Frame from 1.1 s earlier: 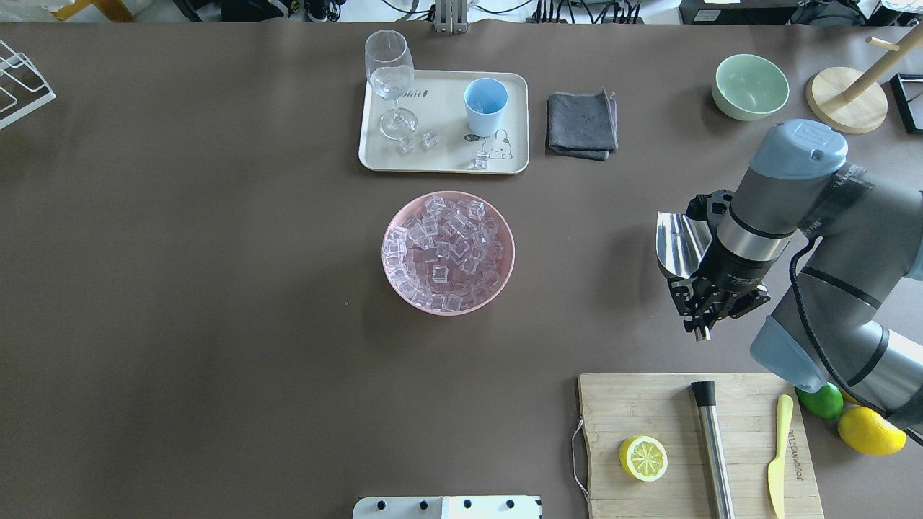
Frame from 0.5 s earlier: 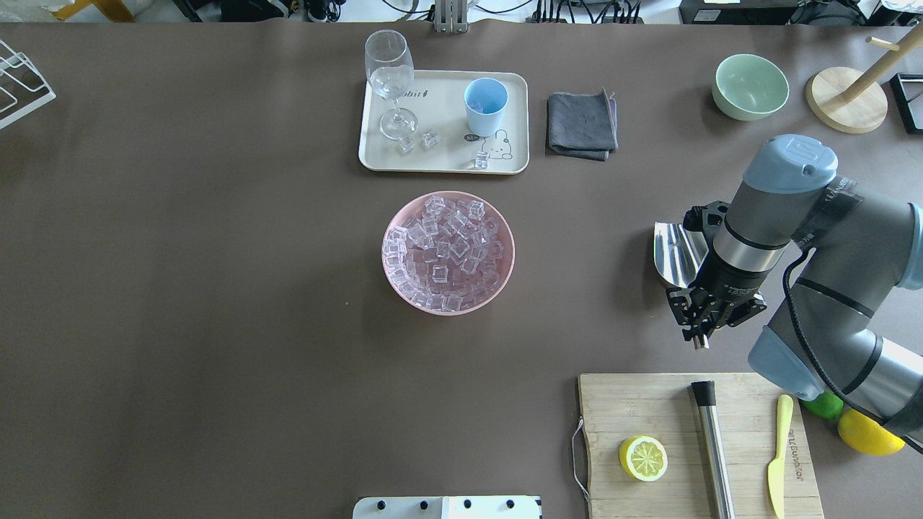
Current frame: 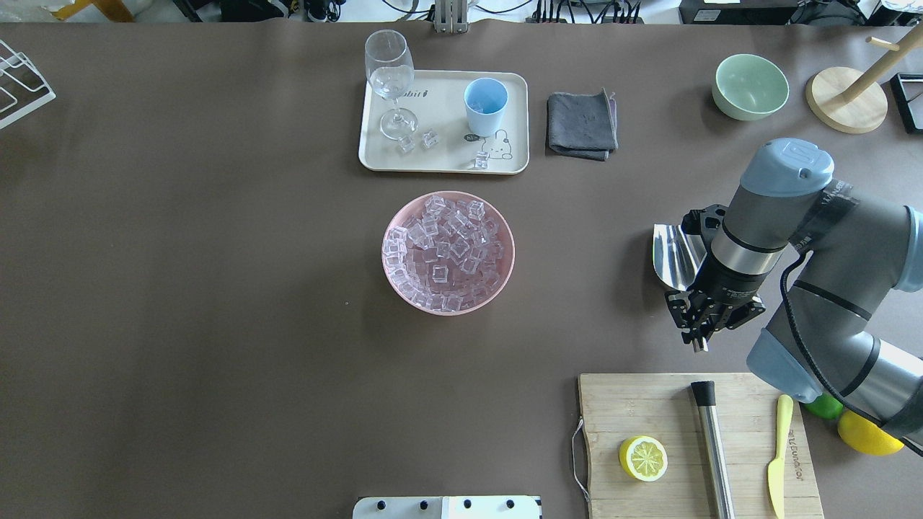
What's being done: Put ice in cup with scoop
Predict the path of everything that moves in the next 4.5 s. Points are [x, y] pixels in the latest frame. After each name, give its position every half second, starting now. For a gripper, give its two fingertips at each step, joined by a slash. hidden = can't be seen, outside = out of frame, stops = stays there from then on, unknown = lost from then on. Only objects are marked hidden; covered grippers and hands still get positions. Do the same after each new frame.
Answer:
robot's right gripper: [680, 340]/[701, 340] [662, 334]/[718, 335] [678, 304]/[735, 306] [768, 264]/[827, 265] outside outside outside outside stops

